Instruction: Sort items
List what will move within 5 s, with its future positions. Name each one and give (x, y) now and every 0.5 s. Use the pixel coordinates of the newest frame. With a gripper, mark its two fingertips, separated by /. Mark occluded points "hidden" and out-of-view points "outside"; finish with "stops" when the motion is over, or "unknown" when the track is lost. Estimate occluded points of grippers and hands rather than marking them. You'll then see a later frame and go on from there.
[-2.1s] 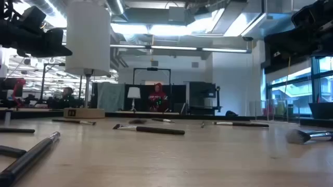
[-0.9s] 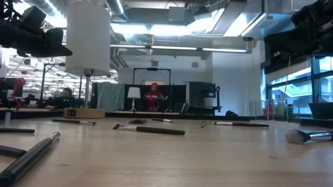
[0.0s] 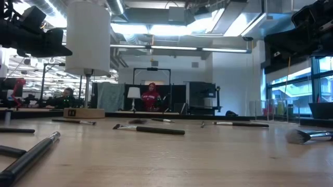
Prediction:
robot's left gripper: (70, 54)/(72, 54) (70, 54)/(72, 54) (70, 54)/(72, 54) (70, 54)/(72, 54) (71, 50)/(73, 49) (88, 22)/(89, 20) (109, 40)/(110, 39) (137, 56)/(138, 55) (137, 51)/(138, 50) (144, 40)/(146, 39) (151, 38)/(152, 38)
robot's right gripper: (265, 42)/(264, 43) (265, 42)/(264, 43) (261, 24)/(260, 26) (252, 38)/(252, 38) (243, 53)/(243, 53) (225, 68)/(225, 68) (230, 96)/(230, 96) (232, 116)/(232, 116) (229, 120)/(230, 119) (231, 130)/(231, 129) (234, 130)/(235, 130)

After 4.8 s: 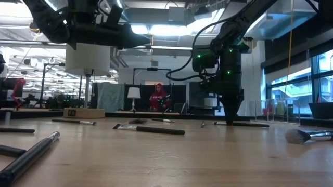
slim black makeup brush with small tip: (242, 124) (243, 125) (236, 93) (244, 83) (262, 86) (264, 103) (266, 107) stops
robot's left gripper: (149, 41)/(151, 41) (149, 34)/(151, 34) (148, 31)/(150, 31) (148, 27)/(150, 27) (148, 27)/(150, 27) (148, 27)/(150, 27) (144, 29)/(146, 29) (134, 10)/(135, 10) (135, 26)/(136, 26) stops
robot's right gripper: (233, 130)/(233, 130) (233, 130)/(233, 130) (218, 91)/(219, 91) (246, 65)/(247, 64) (258, 81)/(259, 80) (260, 91)/(264, 90) (237, 71)/(241, 72) (211, 85)/(212, 85) (201, 104)/(197, 103) (207, 117)/(201, 116) (205, 122)/(199, 121)

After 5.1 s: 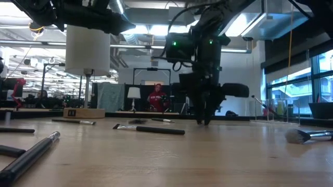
slim black makeup brush with small tip: (203, 125) (210, 124) (212, 124) (214, 125) (215, 125) (211, 97) (240, 82) (261, 84) (269, 98) (267, 105) (266, 106)
robot's right gripper: (207, 124)/(201, 123) (208, 127)/(204, 126) (208, 131)/(207, 131) (205, 131)/(204, 131) (201, 125)/(201, 125) (197, 91)/(198, 91) (236, 66)/(237, 66) (258, 83)/(260, 83) (261, 93)/(263, 93) (262, 96)/(266, 95) (238, 76)/(243, 77)

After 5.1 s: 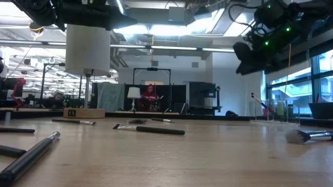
black makeup brush with rounded tip: (163, 121) (163, 121) (163, 121) (163, 121) (164, 120) (175, 121) (174, 123) (173, 126) (172, 128) (158, 129) (159, 129)
robot's left gripper: (137, 22)/(138, 22) (136, 19)/(137, 19) (132, 25)/(134, 25) (132, 26)/(134, 26) (132, 26)/(134, 26) (132, 26)/(134, 26) (133, 30)/(134, 31) (152, 51)/(151, 54) (167, 74)/(164, 78) (166, 78)/(158, 80) (164, 115)/(156, 117)
robot's right gripper: (236, 73)/(240, 74) (206, 85)/(210, 87) (173, 103)/(177, 104) (165, 115)/(170, 115) (174, 126)/(176, 125) (191, 130)/(192, 130) (206, 112)/(206, 112) (211, 101)/(211, 102) (226, 100)/(226, 100) (219, 87)/(219, 87) (213, 87)/(213, 88)

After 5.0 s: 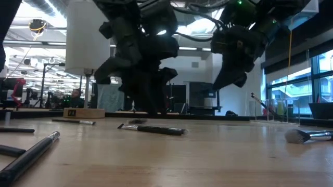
black makeup brush with rounded tip: (159, 129) (159, 129) (159, 129) (166, 129) (168, 128) (181, 82) (195, 48) (202, 47) (208, 50) (208, 50) (227, 74)
black makeup brush with angled tip: (150, 130) (150, 130) (137, 129) (126, 130) stops
robot's left gripper: (164, 115)/(156, 117) (158, 117)/(149, 119) (157, 125)/(147, 128) (154, 128)/(150, 130) (151, 137)/(150, 137) (178, 83)/(178, 83) (186, 49)/(187, 49) (205, 54)/(206, 53) (207, 54)/(208, 53) (206, 55)/(208, 53) (182, 91)/(187, 91)
robot's right gripper: (213, 87)/(213, 88) (213, 88)/(213, 88) (218, 89)/(218, 90) (221, 93)/(221, 93) (221, 93)/(221, 94) (219, 66)/(219, 67) (220, 49)/(221, 54) (212, 43)/(213, 52) (206, 42)/(207, 50) (206, 45)/(206, 47) (224, 71)/(225, 71)

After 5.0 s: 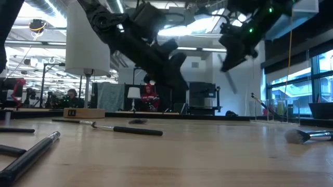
black makeup brush with rounded tip: (227, 74) (251, 80) (264, 102) (266, 106) stops
robot's left gripper: (182, 91)/(187, 91) (177, 101)/(181, 102) (176, 101)/(181, 102) (175, 103)/(180, 103) (174, 104)/(178, 105) (163, 108)/(169, 109) (122, 104)/(122, 108) (87, 106)/(81, 108) (126, 98)/(118, 97) (114, 129)/(104, 132) (104, 137)/(102, 138)
robot's right gripper: (224, 71)/(225, 71) (252, 77)/(253, 76) (263, 94)/(266, 92) (248, 83)/(252, 82) (247, 69)/(246, 72) (264, 79)/(260, 82) (248, 72)/(245, 75) (218, 75)/(217, 76) (219, 83)/(218, 84) stops

